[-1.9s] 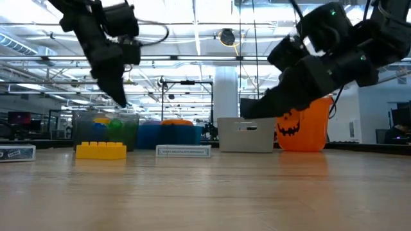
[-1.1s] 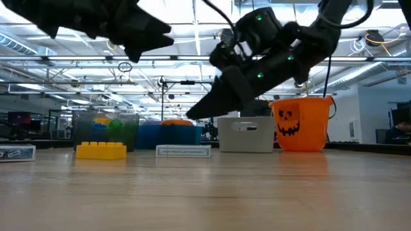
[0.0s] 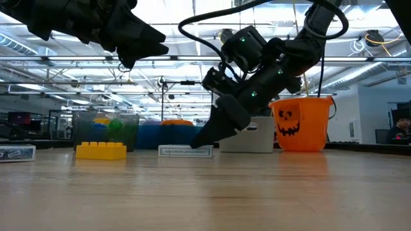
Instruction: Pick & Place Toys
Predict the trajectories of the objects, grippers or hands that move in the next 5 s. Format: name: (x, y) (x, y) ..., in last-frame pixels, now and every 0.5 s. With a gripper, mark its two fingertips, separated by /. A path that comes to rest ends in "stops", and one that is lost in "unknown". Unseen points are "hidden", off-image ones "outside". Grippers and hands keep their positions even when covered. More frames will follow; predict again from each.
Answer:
white card box: (186, 151) (187, 151) (187, 151) (187, 151) (187, 151) (188, 151) (186, 149) (181, 145) (175, 141) (194, 90) (234, 92)
robot's left gripper: (169, 49)/(166, 38) (168, 51)/(165, 41) (167, 55)/(164, 45) (166, 57)/(163, 48) (166, 57)/(163, 47) (166, 57)/(163, 48) (166, 58)/(163, 48) (166, 59)/(163, 50) stops
robot's right gripper: (193, 144)/(197, 143) (192, 144)/(195, 140) (187, 135)/(189, 129) (189, 137)/(191, 132) (194, 143)/(197, 138) (196, 146)/(203, 144) (201, 151)/(205, 147) (203, 152)/(204, 150) (195, 142)/(197, 141) (209, 92)/(216, 93) (244, 93)/(251, 89)

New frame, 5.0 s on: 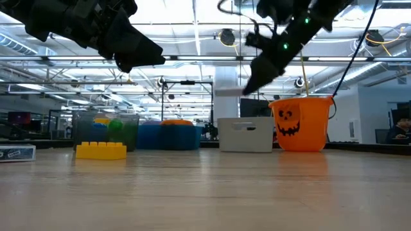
white card box: (234, 92) (248, 114) (251, 118) (252, 126) (251, 126) (250, 129) (249, 132) hidden hidden hidden hidden
robot's left gripper: (166, 60)/(163, 52) (166, 61)/(163, 53) (166, 61)/(163, 53) (166, 61)/(163, 53) (166, 61)/(163, 53) (166, 61)/(163, 53) (166, 61)/(163, 53) (162, 66)/(158, 58) (137, 69)/(133, 62) (52, 103)/(53, 97) outside/(0, 126)
robot's right gripper: (244, 93)/(251, 89) (254, 115)/(261, 112) (256, 116)/(262, 113) (254, 114)/(261, 111) (252, 111)/(259, 108) (250, 110)/(257, 107) (248, 108)/(256, 105) (239, 99)/(249, 99) (233, 65)/(230, 76) (242, 64)/(232, 77) (251, 73)/(239, 86)

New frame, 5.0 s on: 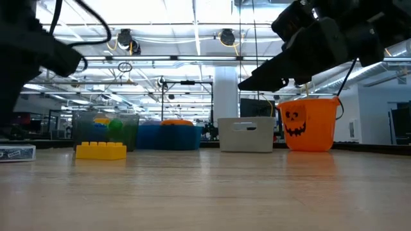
blue-patterned card box: (12, 153) (12, 153) (15, 154) (43, 158) (54, 158) stops
robot's left gripper: outside/(0, 126) outside outside/(2, 157) (67, 131)/(64, 118) (112, 77)/(98, 62) (99, 80)/(71, 81) (121, 66)/(95, 65) (123, 70)/(95, 65) (115, 81)/(62, 78) (100, 111)/(29, 116) (92, 130)/(10, 141)
robot's right gripper: (251, 73)/(239, 86) (259, 66)/(243, 84) (260, 64)/(243, 83) (260, 64)/(243, 84) (259, 64)/(243, 84) (260, 64)/(243, 84) (260, 64)/(243, 84) (260, 65)/(244, 84) (261, 69)/(245, 87) stops

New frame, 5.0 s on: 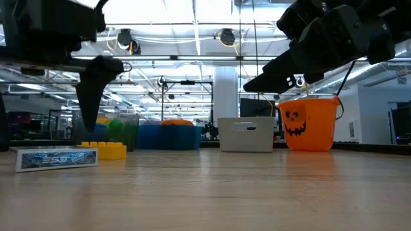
blue-patterned card box: (54, 158) (54, 158) (54, 158) (56, 157) (80, 137) (153, 73) (194, 66) (217, 63) (222, 64) (222, 63) (222, 60)
robot's left gripper: (92, 130)/(10, 141) (90, 154)/(6, 172) (83, 158)/(3, 172) (82, 158)/(14, 171) (97, 146)/(48, 153) (163, 69)/(153, 77) (201, 56)/(200, 65) (220, 59)/(220, 70) (226, 59)/(226, 71) (225, 58)/(225, 70) (230, 14)/(232, 28)
robot's right gripper: (261, 69)/(245, 87) (262, 70)/(245, 88) (262, 70)/(245, 88) (262, 70)/(245, 89) (259, 65)/(246, 90) (234, 47)/(238, 85) (230, 32)/(232, 73) (229, 33)/(232, 74) (230, 43)/(232, 70) (231, 53)/(231, 62) (231, 52)/(231, 59)

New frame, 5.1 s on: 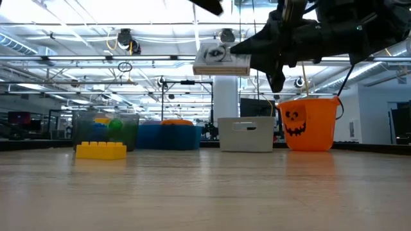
blue-patterned card box: (222, 60) (229, 74) (240, 96) (245, 119) (245, 129) (246, 133) stops
yellow toy brick: (101, 151) (101, 151) (101, 151) (101, 151) (101, 151) (101, 151) (101, 151) (101, 151) (101, 151) (99, 129) (97, 102)
robot's left gripper: (223, 3)/(224, 16) outside (139, 15)/(138, 15) (139, 61)/(138, 64) (142, 62)/(141, 65) (146, 58)/(144, 61) (132, 63)/(127, 63) (125, 98)/(104, 106) (123, 135)/(102, 139) (115, 154)/(91, 161) (97, 142)/(86, 143)
robot's right gripper: (230, 52)/(231, 59) (235, 69)/(236, 73) (245, 92)/(247, 93) (250, 115)/(252, 114) (253, 127)/(256, 124) (248, 100)/(254, 95) (235, 58)/(238, 65) (250, 65)/(247, 76) (265, 62)/(258, 76) stops

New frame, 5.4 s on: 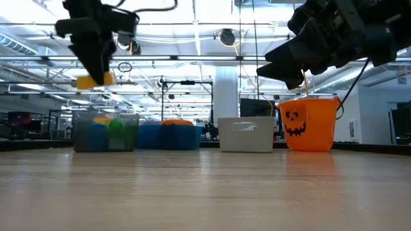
yellow toy brick: (95, 81) (98, 81) (105, 108) (105, 120) stops
robot's left gripper: (103, 89)/(97, 89) (104, 84)/(104, 85) (108, 105)/(107, 107) (104, 103)/(102, 103) (129, 32)/(128, 29) (117, 18)/(115, 15) (101, 21)/(99, 19) (98, 36)/(96, 34) (99, 41)/(97, 40) (99, 45)/(97, 43) (99, 45)/(97, 43)
robot's right gripper: (263, 57)/(257, 71) (262, 59)/(256, 73) (263, 63)/(257, 76) (263, 63)/(257, 76) (267, 43)/(260, 57) (313, 10)/(301, 26) (333, 19)/(318, 33) (333, 37)/(318, 48) (333, 40)/(318, 50) (333, 47)/(318, 55) (334, 49)/(318, 57)

